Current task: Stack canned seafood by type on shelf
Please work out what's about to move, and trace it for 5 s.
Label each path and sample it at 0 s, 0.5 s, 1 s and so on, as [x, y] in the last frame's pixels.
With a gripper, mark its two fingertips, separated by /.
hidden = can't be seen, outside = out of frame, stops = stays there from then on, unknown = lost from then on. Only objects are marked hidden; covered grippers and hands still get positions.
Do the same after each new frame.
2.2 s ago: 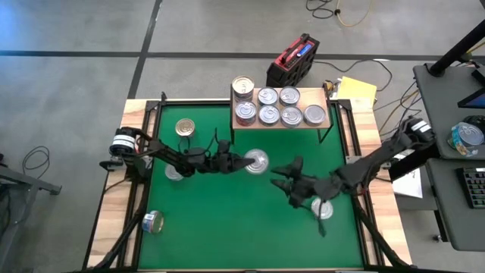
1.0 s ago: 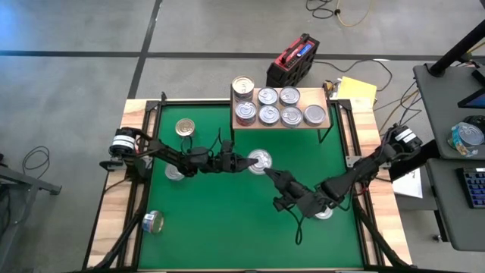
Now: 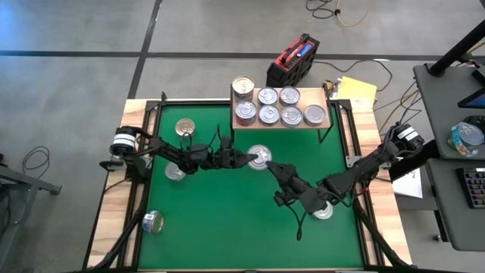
blue-labeled silver can: [258, 157] [258, 153] [261, 159] [262, 160] [263, 158] [271, 147] [281, 126] [284, 107] [287, 99] [286, 88] [286, 94]
robot's left gripper: [258, 157]/[257, 157] [258, 153]/[256, 153] [261, 158]/[259, 159] [261, 159]/[259, 159] [262, 159]/[259, 160] [262, 158]/[258, 163] [260, 164]/[256, 173] [247, 158]/[245, 170] [224, 147]/[224, 159] stops
robot's right gripper: [268, 167]/[266, 162] [269, 166]/[267, 161] [269, 166]/[267, 162] [269, 165]/[267, 163] [269, 165]/[268, 163] [273, 159]/[273, 157] [286, 134]/[289, 130] [286, 118]/[289, 112] [287, 109]/[290, 104] [286, 98]/[289, 92] [286, 103]/[287, 97]

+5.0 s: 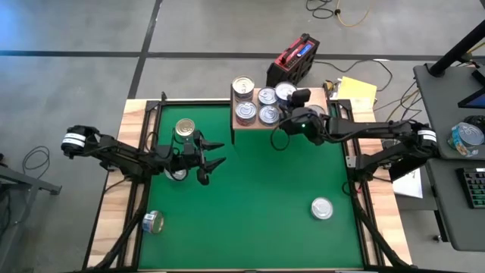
robot's left gripper: [224, 146]/[226, 158] [225, 146]/[226, 159] [224, 144]/[226, 156] [217, 138]/[222, 149] [217, 149]/[221, 161] stops

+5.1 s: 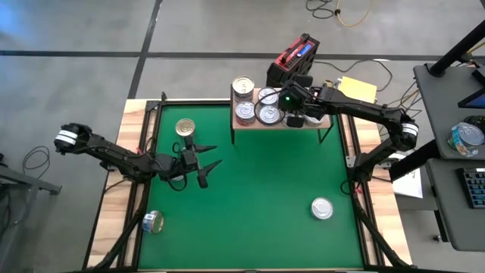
robot's left gripper: [217, 148]/[222, 160] [217, 148]/[222, 160] [217, 148]/[222, 160] [217, 148]/[222, 160] [217, 148]/[222, 160] [217, 148]/[222, 160] [217, 148]/[222, 160] [217, 148]/[222, 160] [224, 160]/[227, 170] [231, 178]/[235, 189] [231, 179]/[235, 189]
robot's right gripper: [291, 102]/[292, 96] [291, 102]/[293, 95] [290, 102]/[292, 95] [290, 103]/[292, 93] [290, 103]/[292, 93] [290, 102]/[292, 92] [282, 127]/[285, 118] [268, 181]/[268, 175] [269, 191]/[269, 189] [273, 192]/[273, 190] [295, 190]/[295, 189]

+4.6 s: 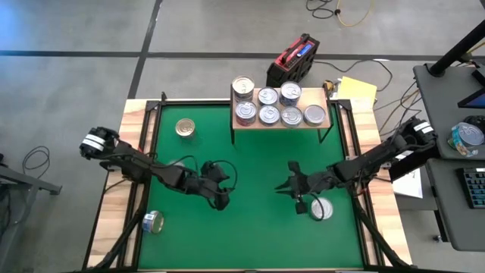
white and green labeled can: [321, 208] [321, 208] [321, 208] [321, 208] [321, 208] [321, 208] [318, 206] [316, 204] [309, 205] [302, 206] [296, 206]
robot's left gripper: [230, 179]/[234, 189] [230, 179]/[235, 189] [233, 176]/[237, 187] [235, 174]/[239, 186] [235, 173]/[239, 185] [235, 173]/[239, 185] [236, 173]/[240, 185] [243, 176]/[246, 188] [243, 177]/[246, 188] [243, 177]/[246, 189] [249, 182]/[251, 194]
robot's right gripper: [275, 192]/[274, 191] [296, 194]/[296, 192] [317, 218]/[318, 216] [328, 210]/[328, 210] [327, 204]/[327, 204] [323, 200]/[323, 200] [312, 199]/[312, 198] [322, 196]/[322, 196] [335, 197]/[336, 197] [324, 207]/[324, 207] [313, 200]/[313, 200]

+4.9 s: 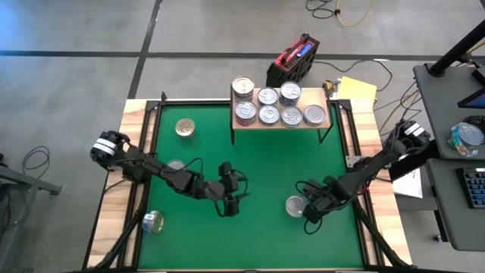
robot's left gripper: [247, 181]/[250, 193] [258, 188]/[260, 200] [278, 196]/[278, 209] [286, 208]/[286, 211] [287, 209]/[287, 209] [288, 210]/[288, 210] [286, 210]/[286, 210] [284, 214]/[284, 214] stops
robot's right gripper: [313, 203]/[313, 203] [305, 198]/[305, 198] [305, 199]/[305, 199] [310, 202]/[313, 198] [306, 206]/[312, 197] [302, 209]/[308, 200] [298, 212]/[303, 202] [295, 213]/[300, 203] stops

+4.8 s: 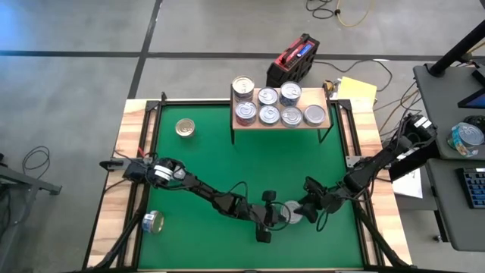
white and green labeled can: [292, 212] [292, 211] [291, 211] [291, 210] [291, 210] [291, 210] [290, 211] [290, 212] [292, 203] [292, 192] [285, 191]
robot's left gripper: [284, 216]/[284, 216] [285, 216]/[285, 216] [286, 214]/[286, 214] [284, 213]/[284, 213] [282, 214]/[282, 214] [282, 215]/[282, 215] [283, 215]/[283, 215] [286, 216]/[286, 217] [285, 206]/[284, 212] [274, 195]/[274, 203] [261, 184]/[261, 194]
robot's right gripper: [294, 214]/[298, 205] [295, 208]/[296, 206] [296, 207]/[296, 207] [302, 203]/[302, 203] [303, 206]/[307, 201] [296, 213]/[303, 205] [291, 215]/[295, 208] [291, 212]/[293, 209] [296, 204]/[298, 201] [295, 189]/[296, 184] [289, 192]/[288, 185]

